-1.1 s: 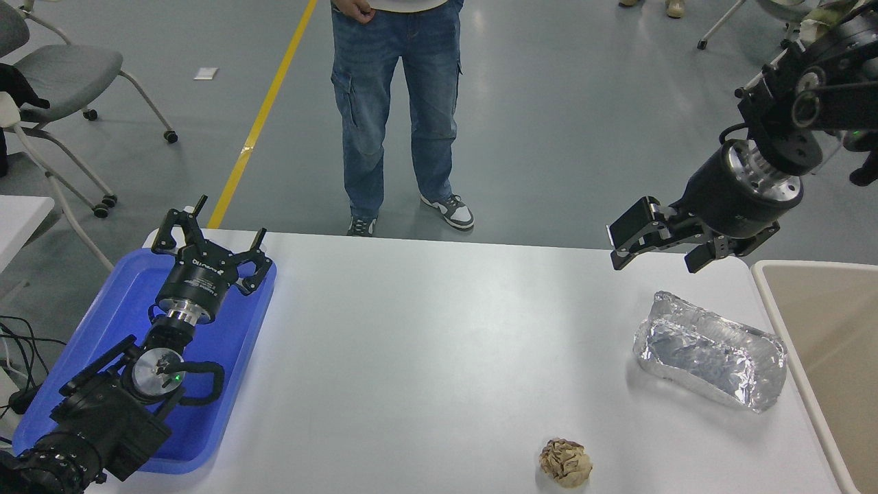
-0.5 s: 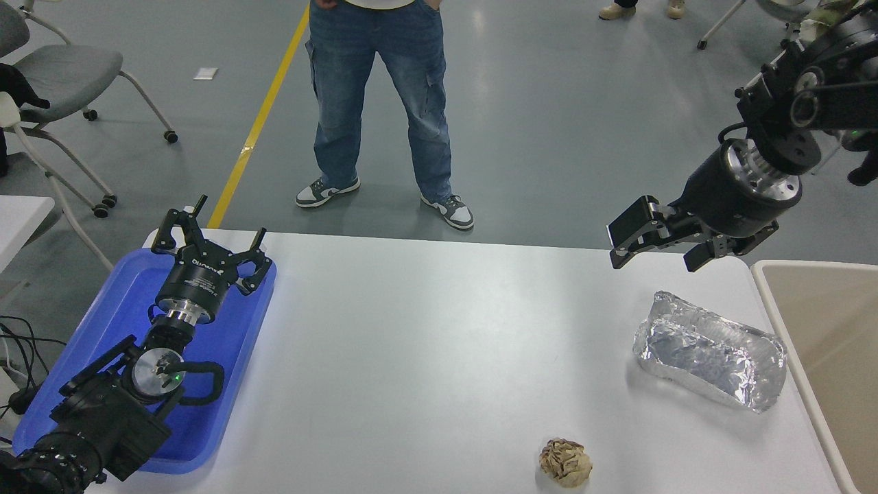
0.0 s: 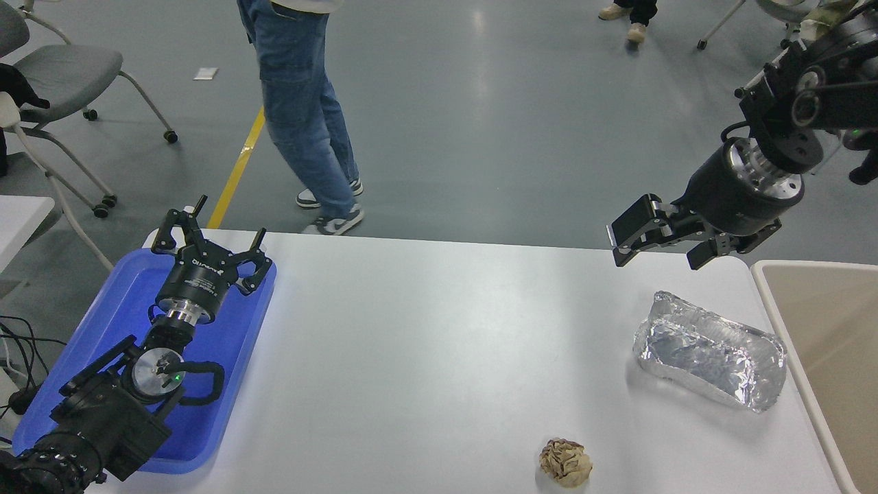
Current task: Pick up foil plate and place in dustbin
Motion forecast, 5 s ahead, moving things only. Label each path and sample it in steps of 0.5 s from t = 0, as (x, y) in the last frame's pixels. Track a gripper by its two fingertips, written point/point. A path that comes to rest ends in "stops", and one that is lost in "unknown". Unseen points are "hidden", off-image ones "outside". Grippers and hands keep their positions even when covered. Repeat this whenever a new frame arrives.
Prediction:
crumpled foil plate: (709, 351) (709, 351) (709, 351) (709, 351) (709, 351) (709, 351) (709, 351) (709, 351) (707, 359) (704, 347) (745, 284)
robot's right gripper: (626, 261)/(694, 263) (631, 256)/(699, 259) (651, 237)/(719, 243) (701, 231)/(771, 245) (778, 288)/(847, 308) (777, 349)/(841, 373) (766, 368)/(821, 389) (767, 388)/(771, 389) (761, 400)/(761, 400) (769, 376)/(769, 376) (817, 306)/(817, 306)

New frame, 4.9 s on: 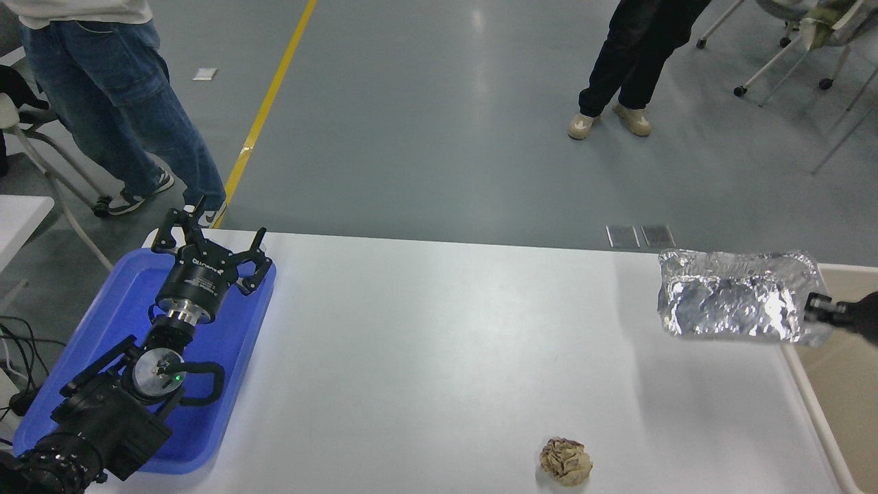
crumpled foil plate: (741, 296) (764, 217) (776, 186) (807, 200) (867, 243) (877, 301) (877, 342) (877, 361) hidden hidden hidden
robot's right gripper: (812, 318)/(812, 318) (843, 239)/(843, 239) (867, 202)/(867, 202) outside outside outside outside outside outside outside (731, 89)/(790, 106)

